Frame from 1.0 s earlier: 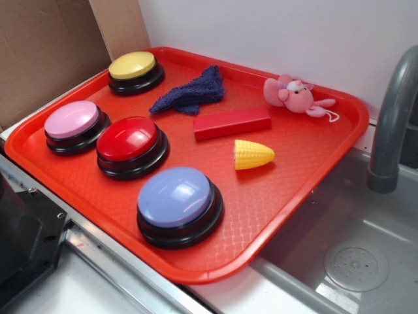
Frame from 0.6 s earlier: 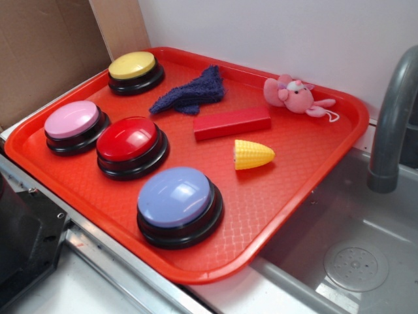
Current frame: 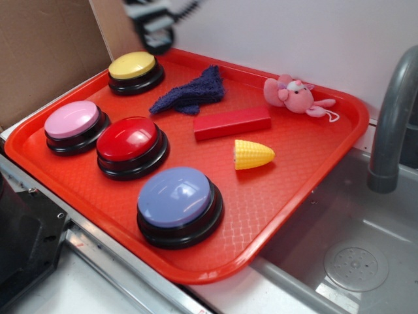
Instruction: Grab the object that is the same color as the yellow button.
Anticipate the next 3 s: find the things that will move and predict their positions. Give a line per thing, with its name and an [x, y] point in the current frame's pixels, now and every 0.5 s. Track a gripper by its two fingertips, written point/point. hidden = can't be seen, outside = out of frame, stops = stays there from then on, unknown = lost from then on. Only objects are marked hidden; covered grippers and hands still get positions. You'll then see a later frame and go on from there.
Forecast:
yellow toy corn: [253, 154] [253, 154] [253, 154] [253, 154] [253, 155] [256, 149] [197, 31]
robot's right gripper: [157, 25]/[173, 56] [229, 92]/[239, 127] [245, 133]/[251, 171] [241, 137]/[247, 176] [244, 148]/[248, 180] [247, 155]/[249, 181] [167, 48]/[186, 67]

